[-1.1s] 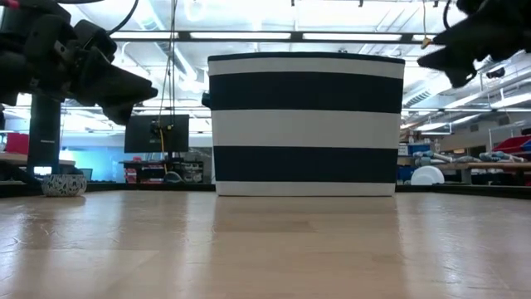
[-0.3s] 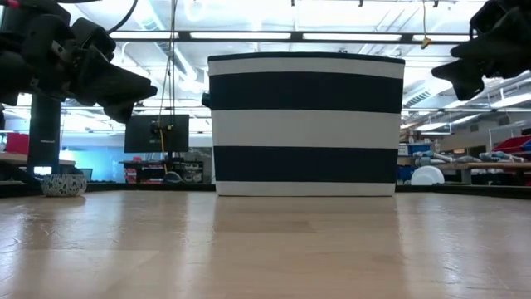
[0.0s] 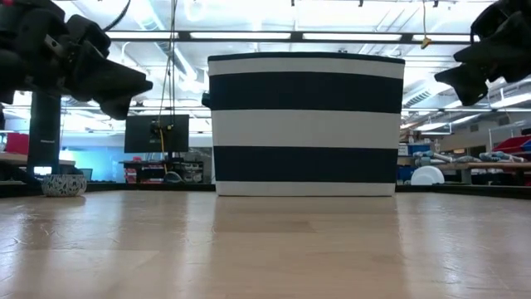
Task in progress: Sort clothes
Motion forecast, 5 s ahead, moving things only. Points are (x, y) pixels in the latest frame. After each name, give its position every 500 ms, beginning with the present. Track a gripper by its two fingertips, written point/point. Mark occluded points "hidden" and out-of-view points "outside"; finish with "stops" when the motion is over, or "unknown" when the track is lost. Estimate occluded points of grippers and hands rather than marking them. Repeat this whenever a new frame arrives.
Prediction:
robot's left gripper: (151, 86)/(145, 78) (134, 77)/(127, 69) (133, 79)/(126, 72) (135, 55)/(127, 47) (134, 51)/(127, 43) stops
robot's right gripper: (453, 62)/(435, 80) (452, 64)/(434, 82) (453, 69)/(435, 86) (445, 107)/(432, 118) (446, 109)/(431, 118) (447, 109)/(432, 118) (441, 91)/(426, 102) stops

